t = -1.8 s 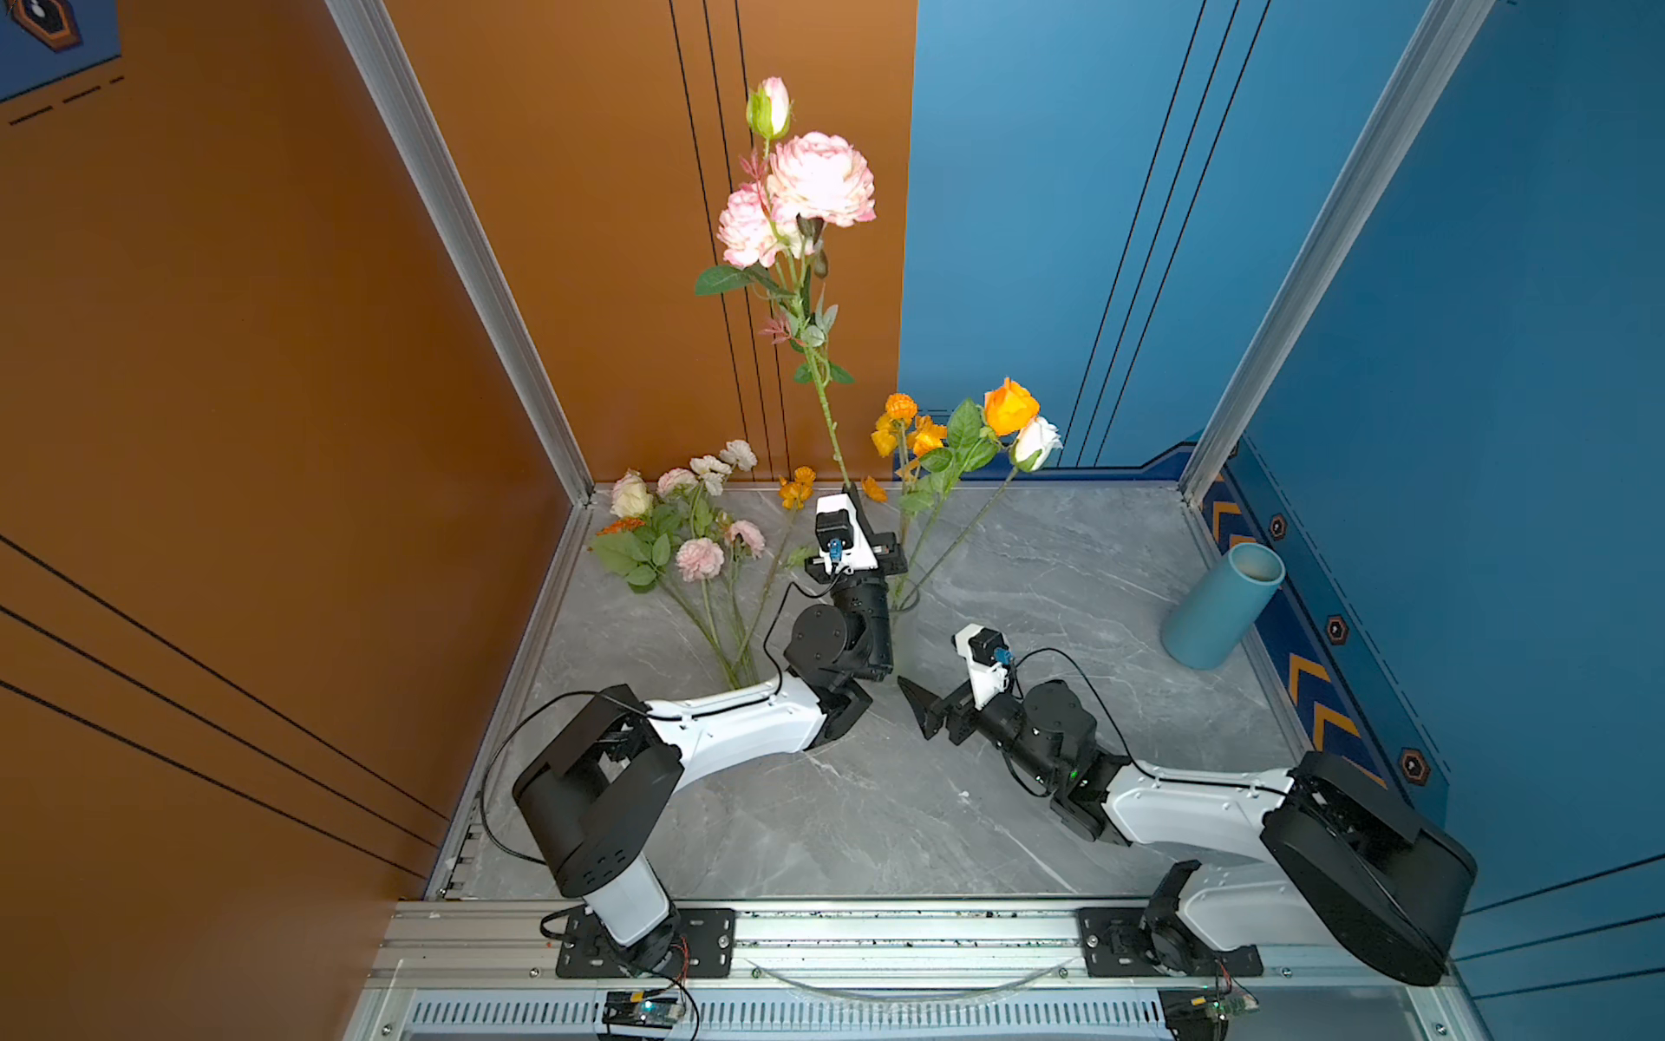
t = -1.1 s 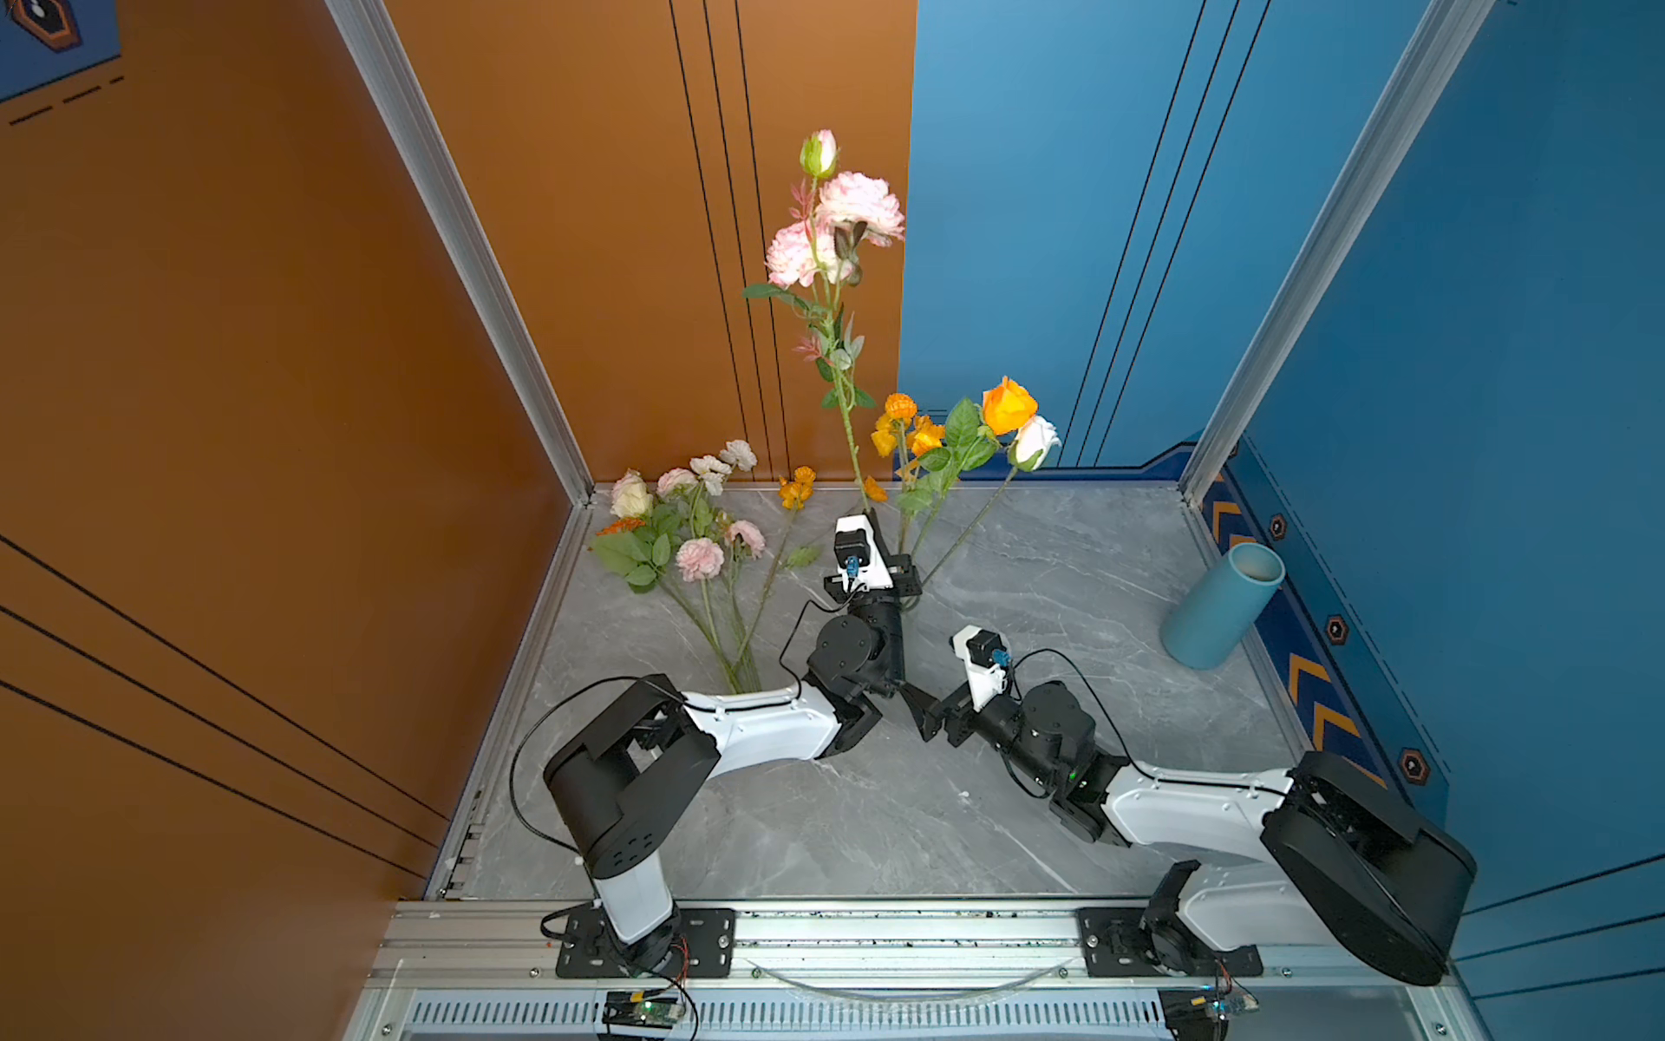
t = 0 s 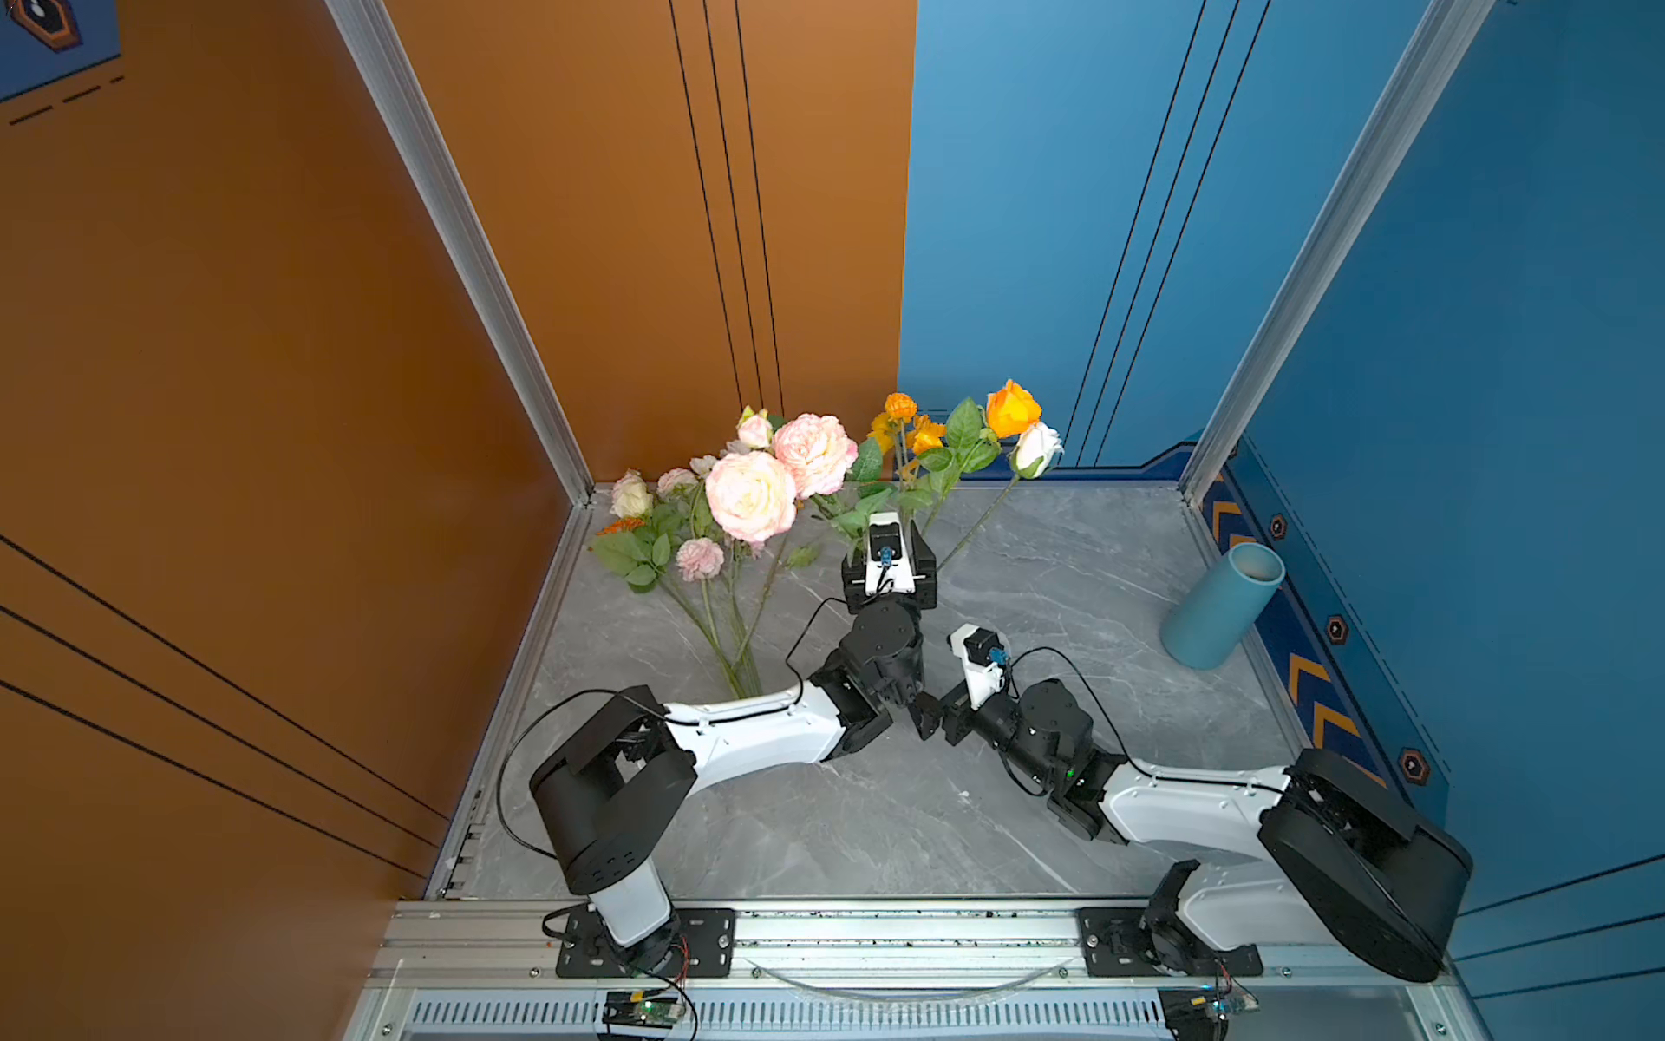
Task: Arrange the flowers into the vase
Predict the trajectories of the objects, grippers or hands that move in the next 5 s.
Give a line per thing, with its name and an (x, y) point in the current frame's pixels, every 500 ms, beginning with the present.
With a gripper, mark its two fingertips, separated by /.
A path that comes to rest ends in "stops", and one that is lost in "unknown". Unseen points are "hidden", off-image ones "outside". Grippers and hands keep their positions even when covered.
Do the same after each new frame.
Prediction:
pink peony stem: (807, 502) (767, 481) stops
cream rose: (661, 557) (661, 557) (661, 557) (661, 557) (661, 557) (661, 557) (661, 557) (661, 557) (661, 553) (637, 539) (621, 497)
robot's left gripper: (862, 528)/(911, 524) (825, 522)/(898, 517) (824, 546)/(895, 545) (788, 592)/(859, 594) (676, 648)/(717, 629) (681, 628)/(695, 620) (684, 606)/(695, 599) (688, 608)/(692, 605) (687, 611)/(689, 610) (658, 582)/(660, 580) (626, 596)/(629, 595)
robot's right gripper: (896, 681)/(947, 641) (894, 682)/(945, 642) (894, 683)/(944, 643) (890, 687)/(941, 646) (837, 742)/(879, 679) (835, 745)/(875, 682) (841, 734)/(883, 673) (843, 728)/(886, 670) (844, 728)/(886, 670) (850, 718)/(894, 664) (875, 692)/(922, 645)

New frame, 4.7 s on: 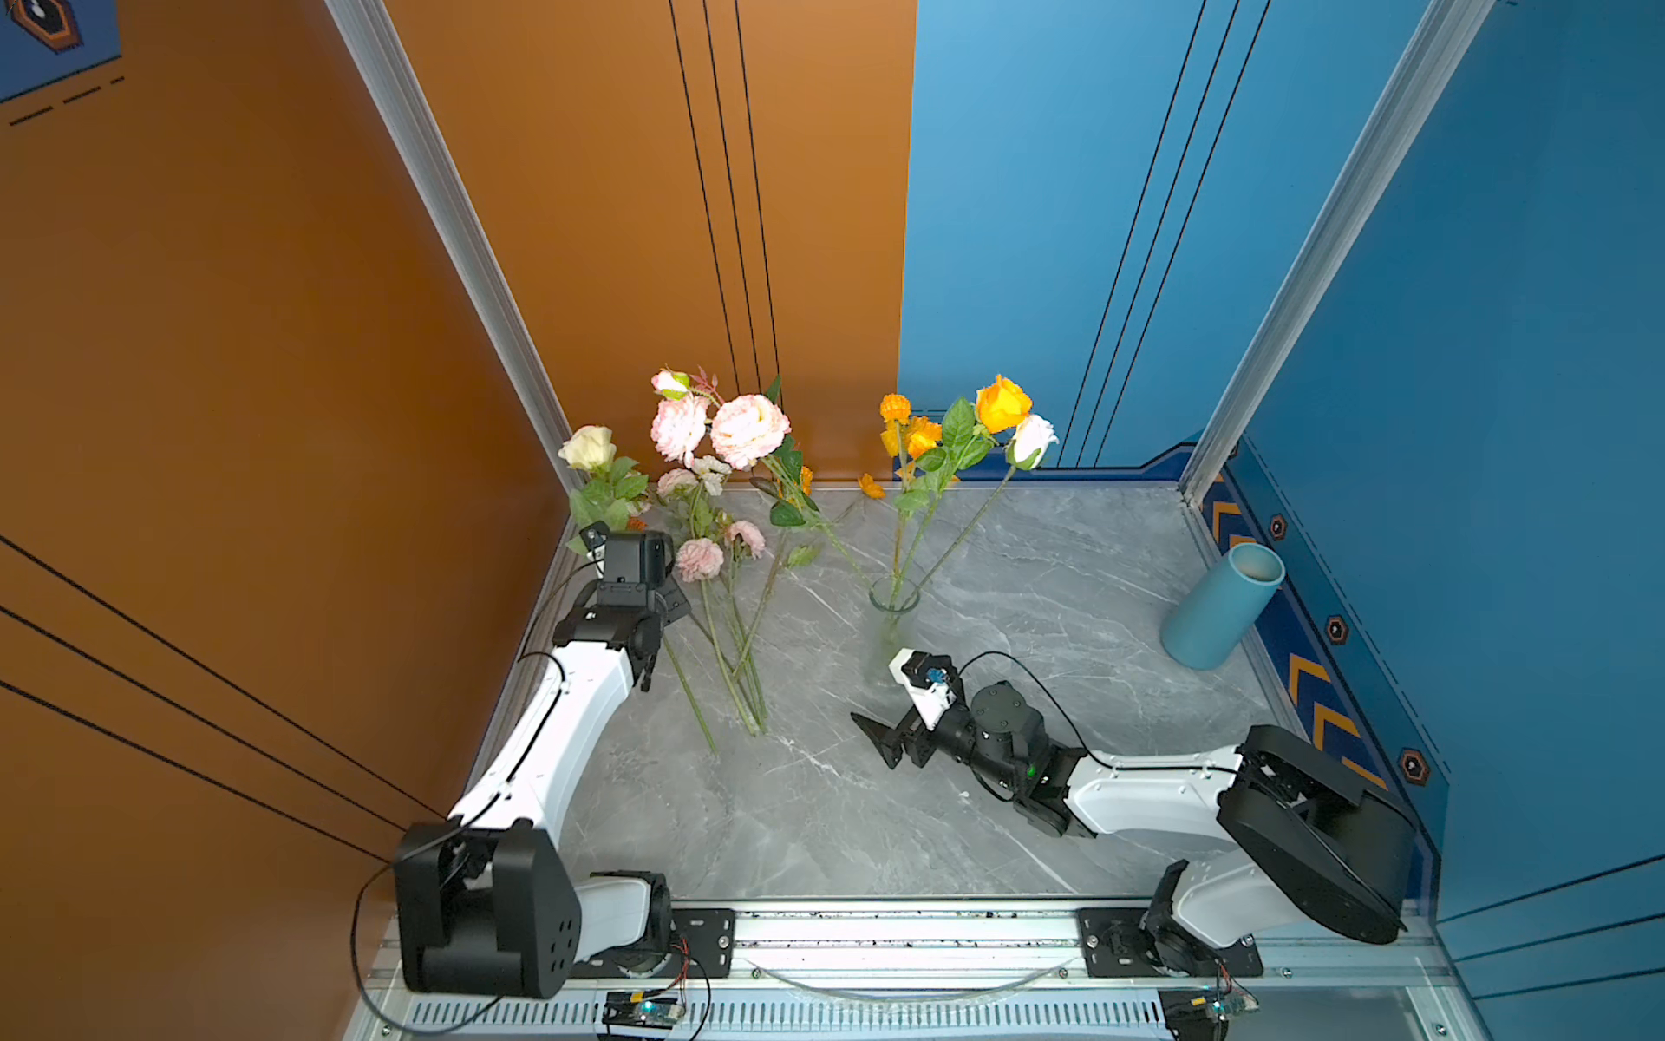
cream rose: (622, 531) (672, 463) (797, 376) (859, 364) (906, 371) (935, 392) (936, 434) (928, 497) (918, 514) (866, 526) (851, 524)
robot's left gripper: (645, 598)/(647, 596) (656, 577)/(658, 577) (788, 513)/(791, 515) (907, 447)/(910, 449) (926, 452)/(929, 453) (925, 499)/(928, 501) (921, 524)/(926, 527) (916, 555)/(926, 562) (897, 545)/(947, 588) (888, 574)/(941, 622) (881, 582)/(937, 628)
robot's right gripper: (853, 715)/(897, 662) (891, 675)/(940, 635) stops

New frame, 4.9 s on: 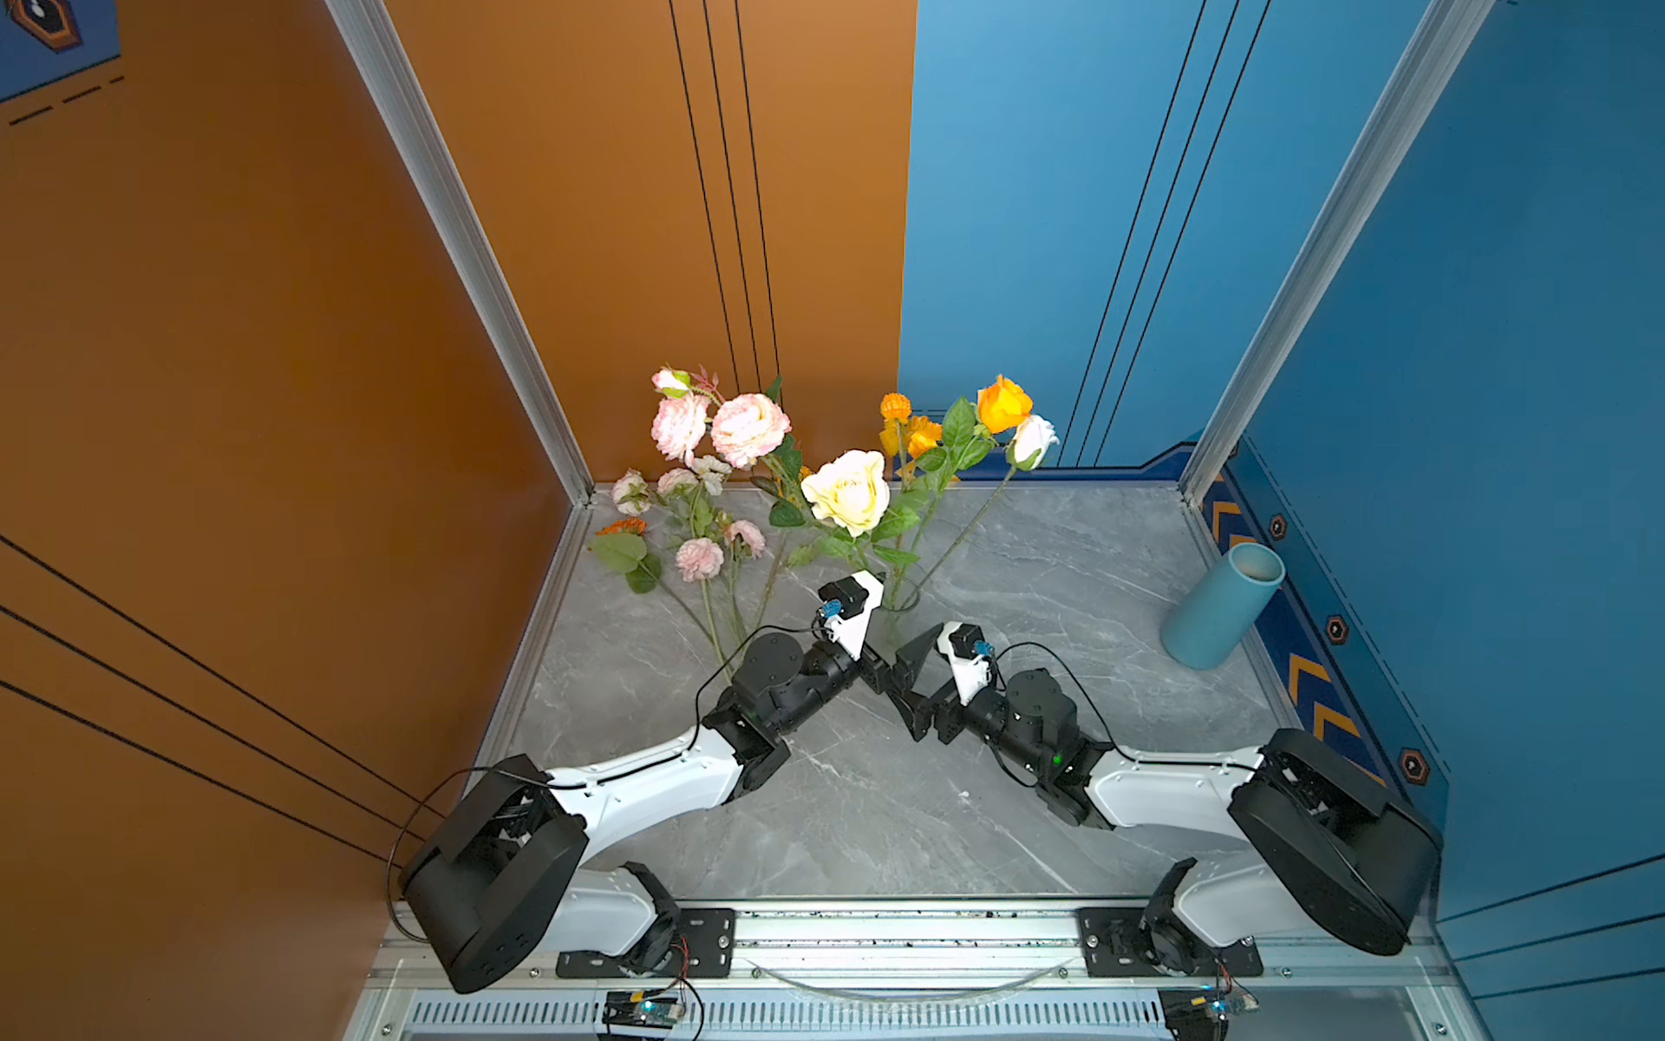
pink peony stem: (767, 476) (767, 471) (767, 471) (767, 471) (767, 471) (767, 471) (767, 471) (809, 428) (865, 370) (916, 317) (937, 297)
cream rose: (861, 526) (822, 520) (822, 520) (822, 520) (822, 520) (822, 520) (822, 520) (846, 480) (879, 425) (912, 373) (939, 341)
clear glass vase: (890, 635) (890, 635) (890, 635) (890, 635) (890, 635) (890, 635) (890, 635) (918, 609) (957, 573) (993, 536) (1004, 497)
robot's left gripper: (888, 579)/(942, 627) (819, 601)/(883, 640) (785, 651)/(847, 687) (815, 650)/(867, 699) (826, 628)/(868, 686) (826, 627)/(868, 685) (826, 627)/(867, 685) (825, 624)/(866, 683) (822, 620)/(864, 678) (817, 619)/(859, 674) (805, 616)/(848, 665)
robot's right gripper: (886, 685)/(933, 646) (904, 663)/(954, 630) (890, 636)/(937, 603) (872, 621)/(917, 584) (862, 619)/(905, 582) (862, 610)/(899, 577) (863, 608)/(894, 581) (877, 600)/(910, 574) (936, 548)/(972, 529) (969, 492)/(1008, 478) (985, 451)/(1024, 442)

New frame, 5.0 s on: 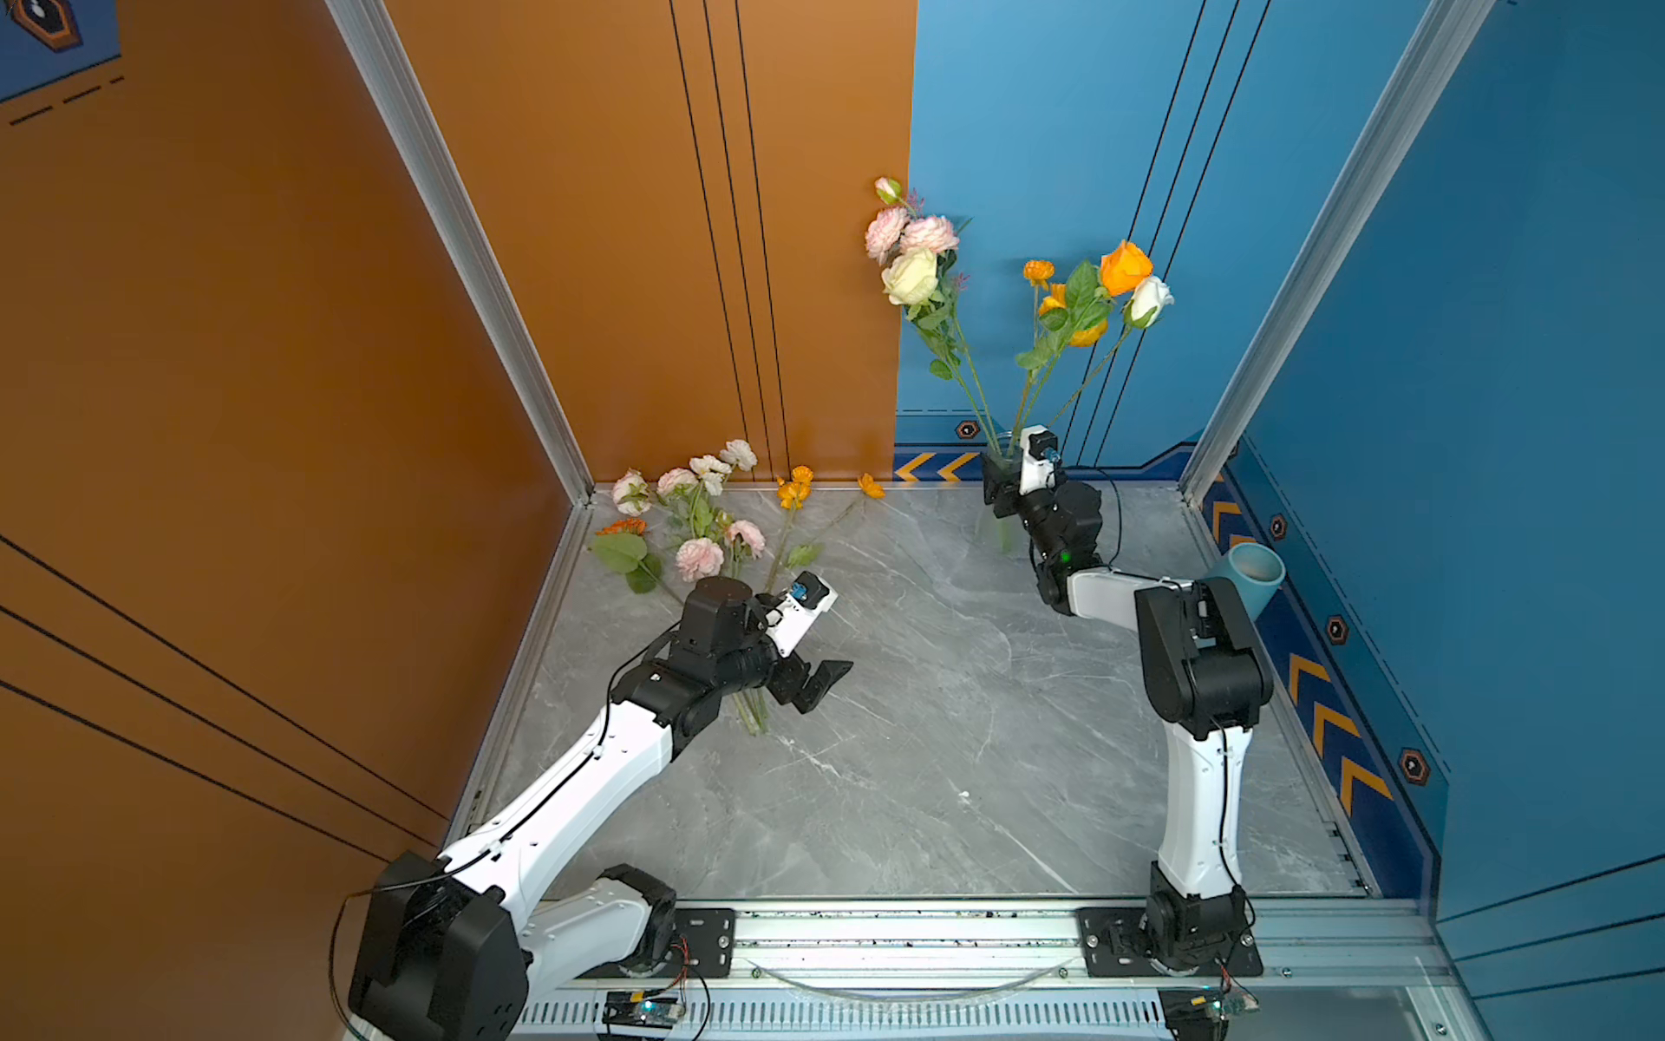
cream rose: (939, 341) (965, 346) (981, 344) stops
robot's left gripper: (805, 616)/(848, 665) (803, 615)/(846, 663) (805, 619)/(845, 674) (808, 607)/(848, 665) (809, 608)/(848, 666) (810, 608)/(850, 666) (804, 596)/(847, 651) (793, 572)/(843, 618) (862, 555)/(905, 614) (896, 615)/(927, 686) (897, 617)/(927, 687)
robot's right gripper: (985, 451)/(1024, 442) (992, 447)/(1030, 441) (997, 445)/(1036, 442) (1001, 447)/(1040, 445) (1000, 442)/(1048, 441) (994, 462)/(1049, 461) (994, 519)/(1054, 514) (981, 594)/(1045, 578) (1190, 525)/(1271, 552) (1223, 558)/(1298, 592) (1222, 550)/(1292, 583)

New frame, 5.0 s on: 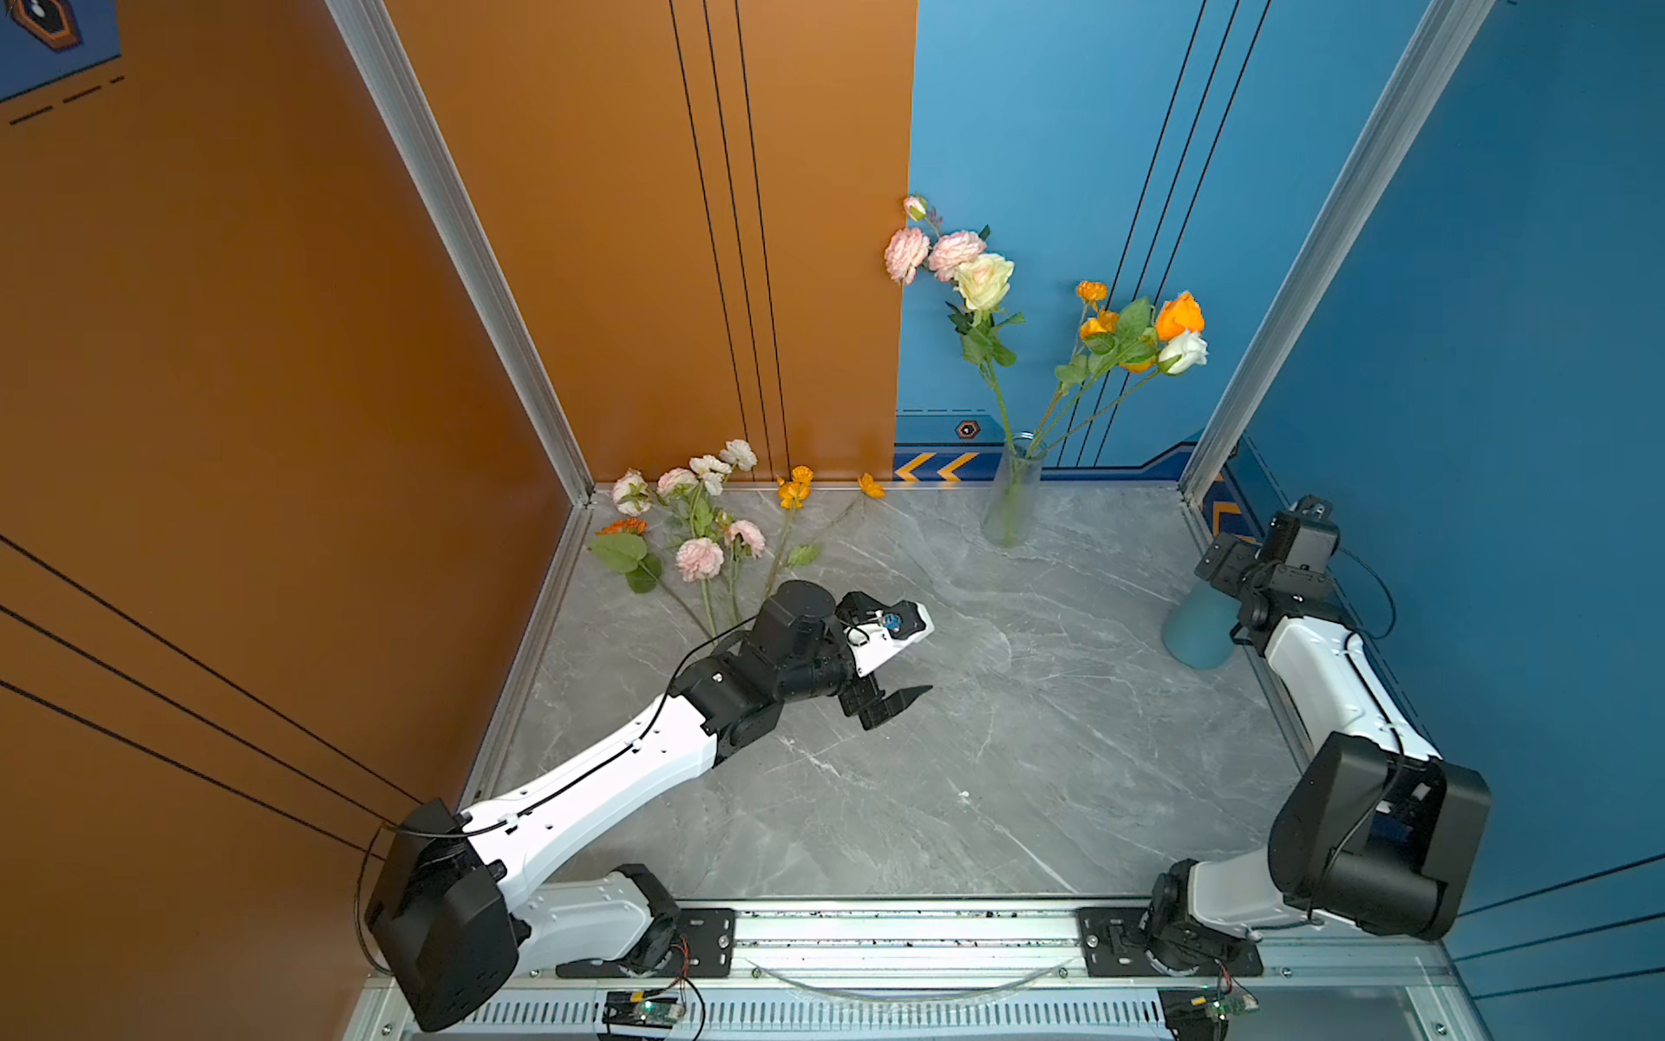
teal vase: (1220, 606) (1220, 606) (1204, 604) (1088, 615) (972, 627) (918, 635) stops
robot's left gripper: (897, 617)/(927, 687) (899, 622)/(928, 691) (897, 619)/(926, 688) (839, 574)/(879, 635) (810, 561)/(853, 616) (813, 562)/(854, 617) (818, 566)/(858, 621) (819, 567)/(859, 622) (793, 551)/(842, 592) (757, 539)/(786, 546) (754, 584)/(779, 589)
robot's right gripper: (1222, 550)/(1292, 583) (1213, 550)/(1278, 577) (1201, 552)/(1258, 572) (1026, 554)/(1074, 549) (906, 595)/(942, 569) (891, 600)/(929, 566) (885, 598)/(929, 558) (895, 576)/(937, 535) (977, 560)/(1035, 526) (952, 694)/(1008, 654) (893, 747)/(942, 695)

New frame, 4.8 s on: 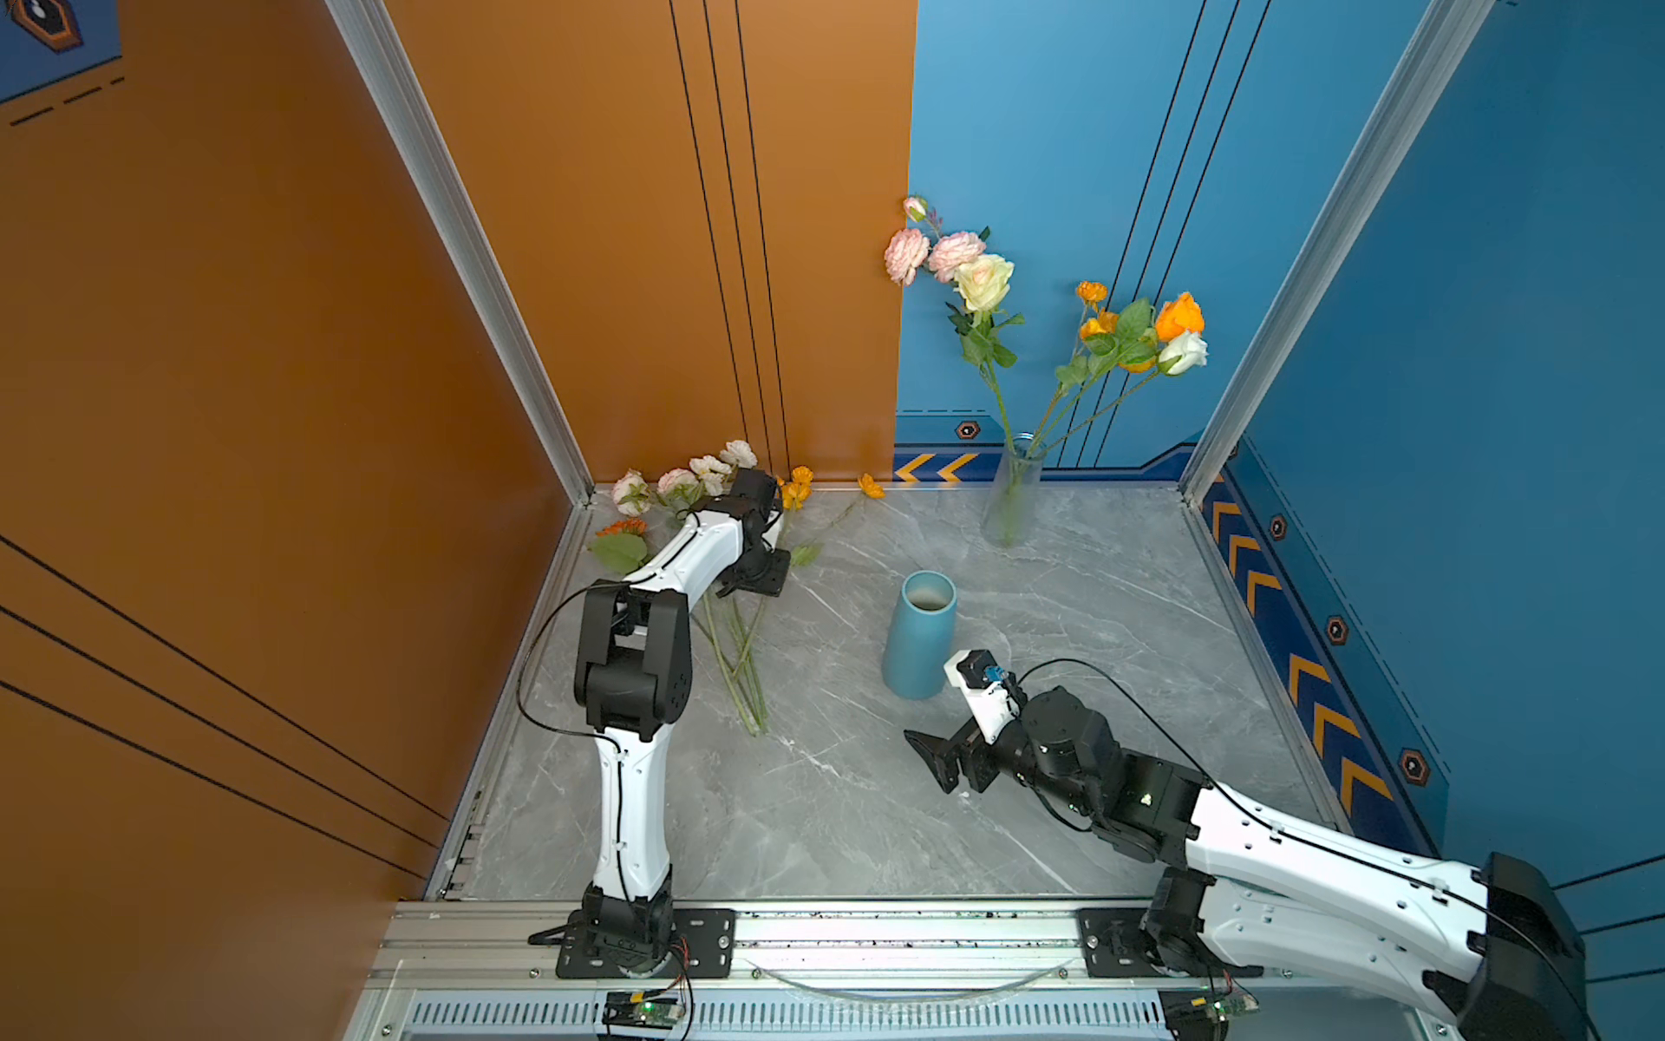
orange poppy stem: (796, 549) (796, 549) (797, 549) (807, 541) (805, 480) (861, 444) (932, 417) (1003, 391) (1012, 418) (1007, 460) (994, 497)
robot's left gripper: (752, 582)/(778, 588) (761, 585)/(780, 590) (767, 586)/(782, 589) (783, 588)/(784, 589) (772, 547)/(774, 547) (859, 496)/(862, 497) (949, 460)/(952, 461) (977, 482)/(979, 484) (972, 525)/(974, 526) (960, 562)/(961, 564) (946, 575)/(952, 581)
robot's right gripper: (906, 734)/(957, 684) (887, 748)/(937, 695) (886, 738)/(936, 685) (886, 733)/(935, 679) (915, 701)/(969, 652) (955, 670)/(1009, 629) (949, 665)/(1001, 621) stops

